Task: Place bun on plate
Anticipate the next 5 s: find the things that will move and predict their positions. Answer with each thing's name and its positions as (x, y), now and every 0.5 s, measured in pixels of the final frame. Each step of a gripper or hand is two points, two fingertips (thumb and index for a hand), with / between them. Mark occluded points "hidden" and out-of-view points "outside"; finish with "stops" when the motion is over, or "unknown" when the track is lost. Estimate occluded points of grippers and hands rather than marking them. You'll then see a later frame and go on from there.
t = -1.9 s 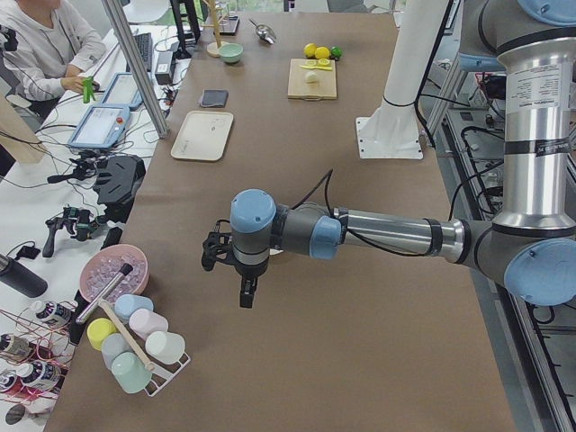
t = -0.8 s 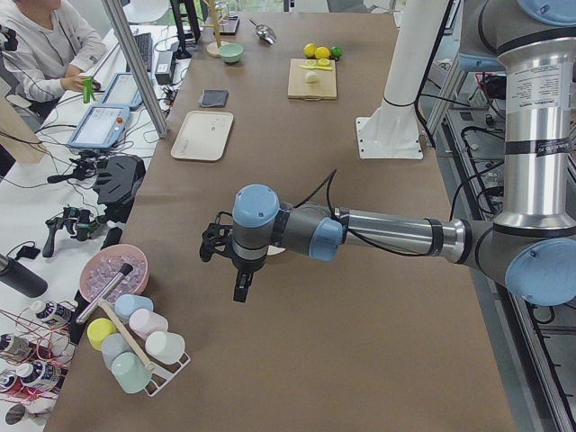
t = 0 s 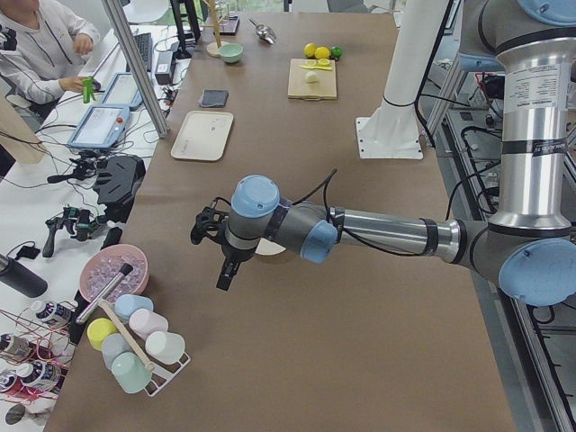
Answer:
round cream plate: (268, 230) (268, 230) (268, 230) (268, 230) (268, 230) (268, 230) (268, 230) (268, 230) (268, 224) (267, 208) (271, 157)
hand on the right: (76, 45)/(79, 50) (114, 42)/(121, 44) (130, 41)/(139, 41) (103, 43)/(110, 46) (76, 49)/(83, 53) (58, 75)/(62, 81) (62, 50)/(64, 49) (66, 24)/(65, 18) (68, 10)/(66, 1) stops
robot's left gripper: (223, 284)/(236, 255) (212, 277)/(228, 249) (215, 274)/(232, 247) (225, 271)/(238, 243) (246, 263)/(254, 237) (252, 271)/(258, 246) (256, 266)/(262, 245) (261, 265)/(265, 249) (264, 257)/(267, 245) (261, 230)/(261, 229) (266, 175)/(266, 174)
robot's right gripper: (290, 5)/outside outside outside (284, 7)/(283, 0) (284, 26)/(285, 19) (286, 42)/(288, 35) stops

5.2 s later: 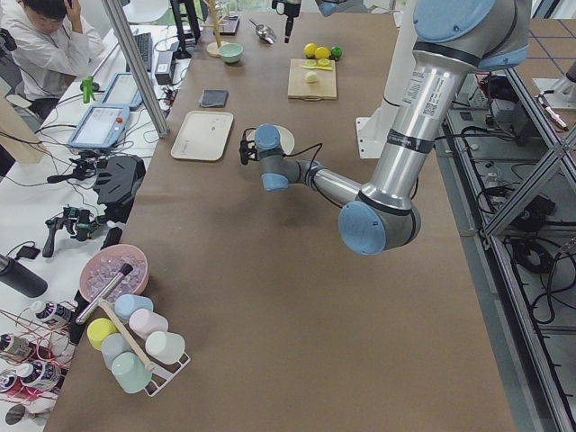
round cream plate: (272, 141) (279, 136) (284, 133) stops
hand on the right: (68, 8)/(66, 0) (56, 8)/(48, 2) (48, 8)/(36, 3) (47, 10)/(34, 3) stops
robot's left gripper: (270, 165)/(270, 164) (281, 149)/(281, 148) (285, 149)/(285, 146) (276, 150)/(276, 130) (244, 156)/(247, 136) (214, 201)/(226, 180) (216, 225)/(229, 203) (223, 249)/(233, 225) stops
robot's right gripper: (286, 44)/(288, 38) (286, 45)/(288, 38) (287, 46)/(289, 39) (291, 55)/(293, 49) (301, 72)/(302, 64) (312, 80)/(310, 71) (311, 80)/(307, 71) (311, 81)/(307, 72) (312, 82)/(309, 75) stops

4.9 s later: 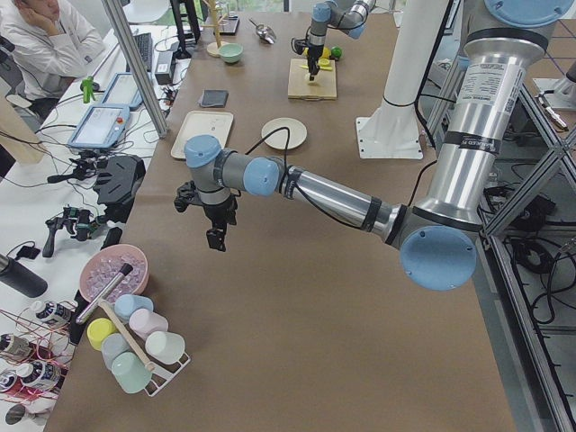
pale yellow bun: (311, 77) (303, 85) (294, 100) (284, 122) (278, 128) (272, 134) stops
robot's left gripper: (222, 250)/(233, 226) (223, 255)/(233, 230) (224, 259)/(233, 234) (224, 259)/(233, 234) (224, 260)/(234, 234) (225, 266)/(233, 240) (238, 299)/(246, 269) (261, 327)/(268, 294) stops
robot's right gripper: (311, 82)/(310, 79) (303, 88)/(302, 85) (293, 104)/(292, 101) (284, 128)/(284, 123) (284, 132)/(285, 125) (279, 129)/(281, 117) (266, 112)/(269, 100) (258, 89)/(260, 77) (257, 49)/(257, 40) (277, 20)/(276, 12) (302, 13)/(302, 5)

